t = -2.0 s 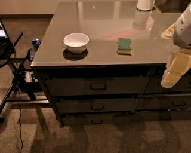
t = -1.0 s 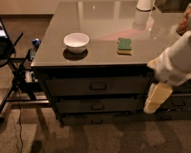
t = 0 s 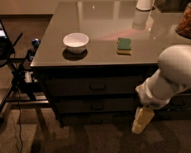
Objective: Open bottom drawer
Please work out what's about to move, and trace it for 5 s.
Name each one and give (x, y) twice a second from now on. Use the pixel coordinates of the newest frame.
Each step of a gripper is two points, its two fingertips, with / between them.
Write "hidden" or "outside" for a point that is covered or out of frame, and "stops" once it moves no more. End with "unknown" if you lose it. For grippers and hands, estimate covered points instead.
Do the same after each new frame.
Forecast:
robot gripper with yellow fingers: (136, 131)/(137, 89) (127, 143)/(129, 103) (123, 146)/(125, 109) (120, 148)/(123, 112) (115, 149)/(120, 117) (112, 148)/(118, 119) (110, 146)/(116, 119) (108, 144)/(115, 120) (106, 146)/(114, 122) (103, 144)/(112, 122) (101, 142)/(110, 122)

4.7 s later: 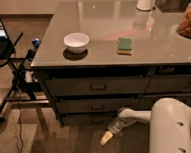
robot gripper with yellow fingers: (102, 143)/(111, 122) (101, 141)/(110, 121) (99, 139)/(109, 120) (100, 135)/(108, 117) (100, 133)/(109, 115) (100, 132)/(108, 115) (99, 131)/(108, 114) (99, 132)/(108, 115) (100, 134)/(108, 117) (101, 136)/(109, 118) (103, 138)/(110, 120)

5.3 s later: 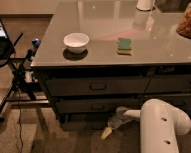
robot gripper with yellow fingers: (103, 138)/(110, 120) (102, 135)/(110, 117) (102, 134)/(110, 117) (102, 136)/(110, 118) (102, 137)/(110, 120) (103, 139)/(110, 122) (104, 143)/(112, 124) (108, 149)/(117, 127) (106, 146)/(114, 126) (104, 142)/(111, 123) (103, 140)/(110, 121)

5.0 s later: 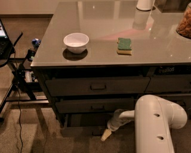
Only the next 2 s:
dark gray drawer with black handle: (98, 125) (98, 125) (98, 126) (98, 129) (98, 129)
robot gripper with yellow fingers: (103, 140)/(110, 121) (103, 142)/(110, 124) (105, 145)/(111, 126) (108, 151)/(113, 131) (107, 151)/(113, 131)

